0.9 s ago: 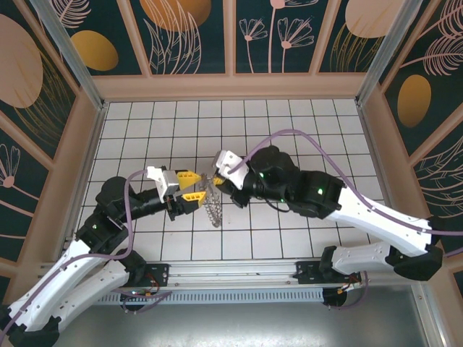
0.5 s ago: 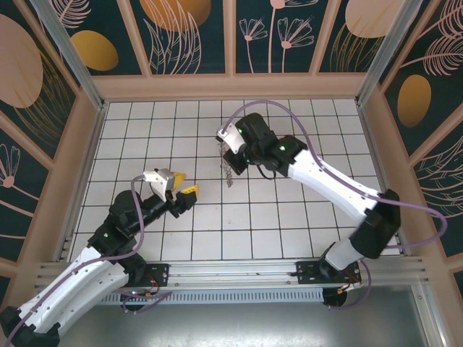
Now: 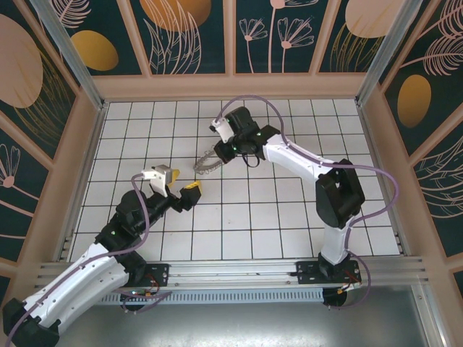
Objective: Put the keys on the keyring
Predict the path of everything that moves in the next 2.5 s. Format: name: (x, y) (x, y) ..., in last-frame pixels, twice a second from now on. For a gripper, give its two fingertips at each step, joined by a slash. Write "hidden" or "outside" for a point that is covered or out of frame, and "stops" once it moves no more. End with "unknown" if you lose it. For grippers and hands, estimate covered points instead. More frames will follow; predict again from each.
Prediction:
large metal ring with small keyrings: (212, 160) (225, 181) stops
robot's left gripper: (180, 172)/(199, 181) (179, 167)/(203, 175) (159, 156)/(186, 155) (126, 157)/(153, 150) (119, 161)/(145, 155) (122, 160)/(148, 155)
robot's right gripper: (218, 150)/(218, 150) (237, 190)/(239, 189) (247, 184)/(269, 176) (307, 158)/(332, 162) (310, 162)/(334, 164) (313, 155)/(338, 159)

